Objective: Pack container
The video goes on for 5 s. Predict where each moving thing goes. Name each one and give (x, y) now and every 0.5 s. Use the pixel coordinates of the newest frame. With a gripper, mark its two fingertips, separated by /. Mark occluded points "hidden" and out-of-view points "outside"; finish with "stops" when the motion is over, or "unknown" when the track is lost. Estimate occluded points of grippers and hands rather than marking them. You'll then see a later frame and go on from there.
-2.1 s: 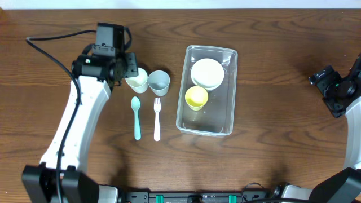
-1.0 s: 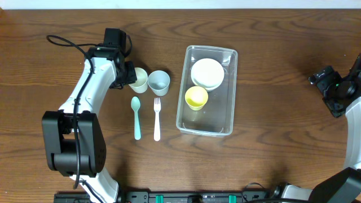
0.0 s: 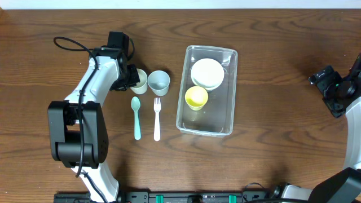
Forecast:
white cup: (138, 81) (137, 80) (133, 61) (185, 80) (212, 94) (218, 96) (218, 96) (220, 98) stops
robot's left gripper: (126, 85)/(131, 83) (127, 81)/(128, 81) (123, 62)/(123, 62) (183, 78)/(183, 78) (204, 91)/(205, 91) (211, 89)/(211, 89) (208, 90)/(211, 91) (207, 86)/(214, 90) (170, 59)/(179, 61) (130, 72)/(138, 71) (145, 78)/(154, 77)

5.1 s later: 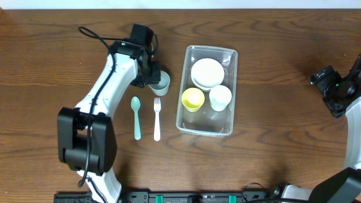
grey cup: (159, 83) (162, 82) (160, 81) (169, 87) (200, 110) (202, 114) (204, 117) stops
robot's left gripper: (147, 80)/(156, 79) (153, 83)/(154, 83) (151, 79)/(152, 79) (160, 89)/(161, 89) (193, 102)/(194, 102) (195, 107)/(196, 107) (195, 106)/(197, 107) (179, 86)/(191, 91) (138, 88)/(153, 89) (142, 102)/(156, 101) (144, 109)/(157, 107)

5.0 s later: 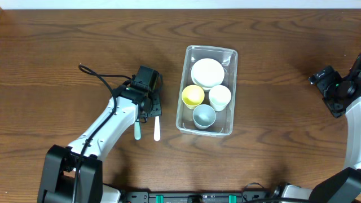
white plastic fork: (157, 119) (157, 119) (157, 119) (158, 115) (159, 112) (159, 106) (167, 98) (181, 98) (182, 102) (182, 107) (182, 107)
robot's left gripper: (144, 109)/(157, 107) (150, 114)/(163, 113) (152, 117)/(162, 116) (156, 117)/(158, 116) (159, 114)/(160, 114) (159, 102)/(160, 102) (167, 94)/(169, 94) (182, 94)/(183, 94) (182, 95)/(185, 95) (180, 92)/(188, 93) (181, 90)/(189, 91)

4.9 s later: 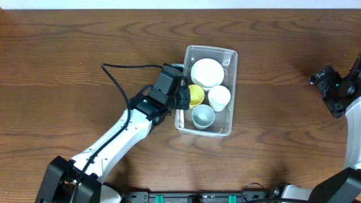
robot's left gripper: (181, 90)/(189, 91) (182, 98)/(190, 99) (184, 91)/(192, 93) (184, 85)/(192, 88) (183, 88)/(191, 91) (180, 93)/(188, 96) (182, 89)/(191, 91) (184, 92)/(192, 95) (186, 90)/(194, 92) (186, 88)/(194, 90) (185, 90)/(192, 93)

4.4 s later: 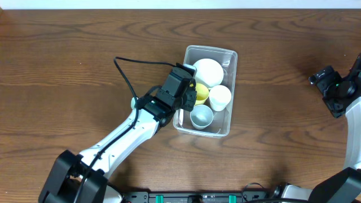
teal plastic spoon: (136, 117) (136, 117) (136, 117) (136, 117) (136, 117) (136, 117) (136, 117) (136, 117) (138, 117) (140, 103) (163, 98)
robot's left gripper: (186, 87)/(194, 90) (185, 90)/(192, 93) (175, 85)/(189, 89) (133, 91)/(148, 90) (127, 107)/(141, 104) (128, 115)/(141, 111) (131, 115)/(141, 112) (135, 114)/(140, 112) (138, 113)/(140, 112) (138, 96)/(141, 95) (170, 90)/(172, 90)

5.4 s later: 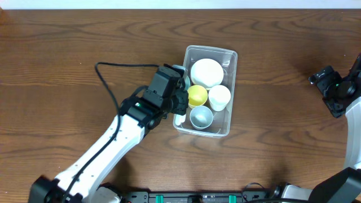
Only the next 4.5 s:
teal plastic spoon: (183, 100) (183, 107) (186, 108) stops
robot's left gripper: (183, 94)/(185, 95) (180, 94)/(192, 97) (180, 92)/(193, 96) (132, 82)/(162, 85) (111, 105)/(143, 107) (72, 120)/(109, 114) (78, 107)/(111, 104) (101, 113)/(130, 113) stops

